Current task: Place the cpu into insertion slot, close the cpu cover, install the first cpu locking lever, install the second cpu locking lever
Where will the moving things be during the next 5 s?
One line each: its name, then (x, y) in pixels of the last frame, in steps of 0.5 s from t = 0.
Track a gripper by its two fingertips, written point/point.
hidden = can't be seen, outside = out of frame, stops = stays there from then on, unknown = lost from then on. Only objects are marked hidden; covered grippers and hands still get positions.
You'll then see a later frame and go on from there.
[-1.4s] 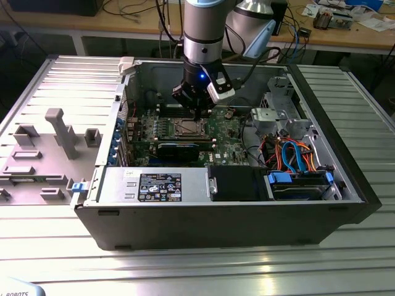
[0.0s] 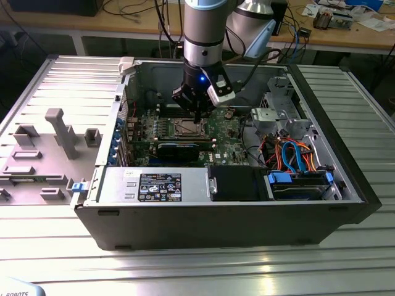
gripper: (197, 121)/(197, 121) (197, 121)/(197, 121) (197, 121)/(197, 121) (198, 122)/(197, 122) (198, 125)/(198, 125) (198, 123)/(197, 123) (198, 127)/(198, 127) (197, 127)/(196, 127) (192, 128)/(192, 128) (191, 130)/(191, 130) (188, 130)/(187, 130)

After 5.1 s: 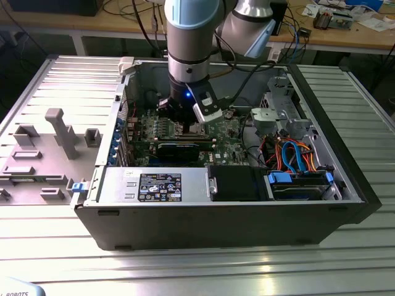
gripper: (187, 130)/(187, 130) (183, 131)/(182, 131) (180, 134)/(180, 134) (179, 134)/(179, 134) stops

